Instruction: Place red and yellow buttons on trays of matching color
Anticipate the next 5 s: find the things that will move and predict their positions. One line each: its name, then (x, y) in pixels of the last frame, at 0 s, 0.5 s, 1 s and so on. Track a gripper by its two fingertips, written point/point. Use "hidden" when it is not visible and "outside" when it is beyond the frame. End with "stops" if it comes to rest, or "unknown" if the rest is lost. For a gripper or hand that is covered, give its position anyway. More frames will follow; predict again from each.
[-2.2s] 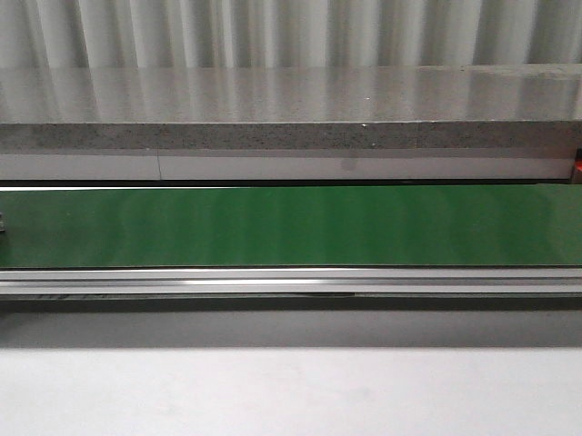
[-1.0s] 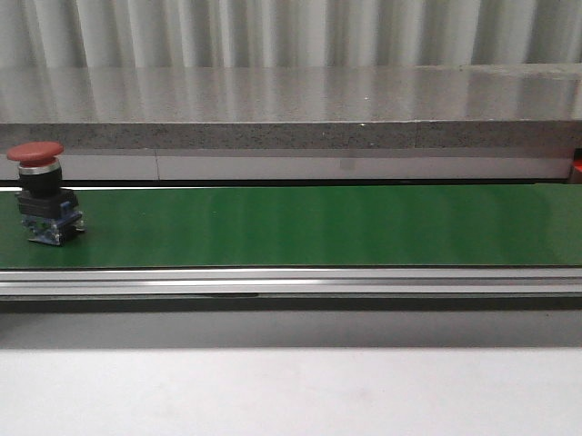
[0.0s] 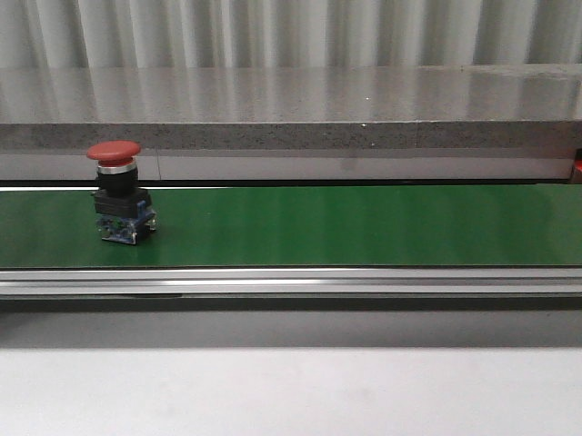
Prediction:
red mushroom push button: (122, 193) (156, 192) (193, 192) (231, 192) (266, 192) (301, 191) (339, 191) (376, 191) (413, 191) (451, 190) (487, 190)
yellow mushroom push button: hidden hidden hidden hidden hidden hidden (15, 205) (43, 199) (70, 193) (103, 191) (137, 190)
black robot gripper: outside outside outside outside outside outside outside outside outside (527, 130)/(580, 127) (471, 164)/(542, 157)

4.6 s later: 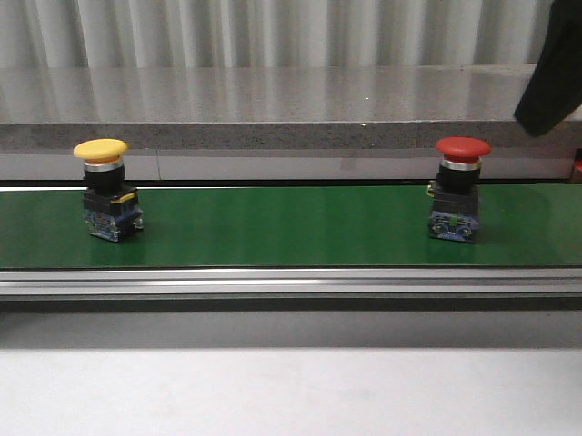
red mushroom push button: (457, 190) (492, 190) (561, 105) hidden hidden hidden hidden hidden hidden hidden hidden
yellow mushroom push button: (109, 191) (142, 190) (178, 190) (216, 189) (253, 189) (289, 189) (324, 188) (359, 188) (395, 188) (434, 187) (472, 187)
black robot gripper: (527, 130)/(580, 127) (460, 171)/(534, 163) (532, 91)/(580, 90) outside outside outside outside outside outside outside (549, 104)/(580, 101)

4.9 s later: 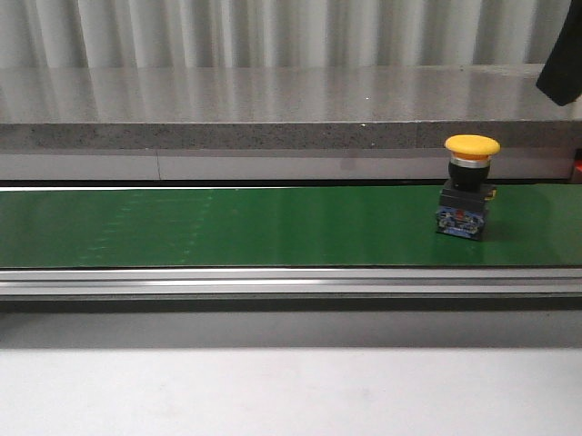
yellow mushroom push button: (467, 187) (501, 187) (535, 186) hidden hidden hidden hidden hidden hidden hidden hidden
black robot gripper: (552, 98)/(580, 95) (534, 133)/(580, 128) (516, 168)/(580, 161) outside outside outside outside outside outside outside outside

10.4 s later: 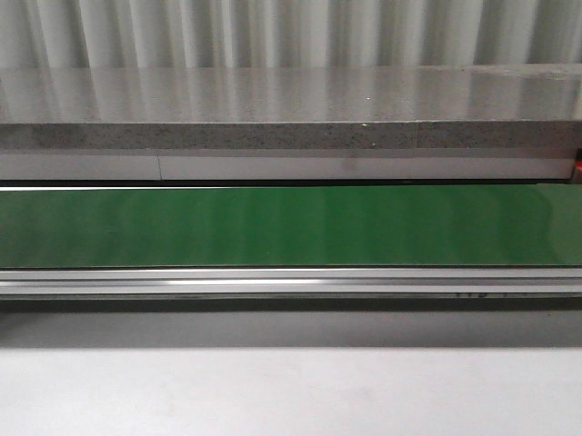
red mushroom push button: hidden hidden hidden hidden hidden (4, 209) (24, 194) (54, 193) (85, 192) (123, 191) (157, 191)

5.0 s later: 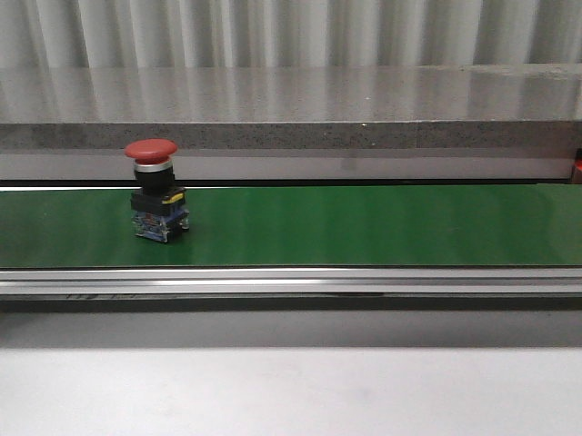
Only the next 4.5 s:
red mushroom push button: (157, 191) (194, 190) (231, 190) (266, 190) (302, 190) (337, 189) (373, 189) (410, 189) (448, 188) (484, 188)
yellow mushroom push button: hidden hidden hidden hidden (4, 213) (16, 193) (43, 192) (78, 192) (114, 191) (149, 191)
black robot gripper: outside outside outside outside outside outside outside outside (540, 150)/(580, 145) (490, 176)/(542, 169)

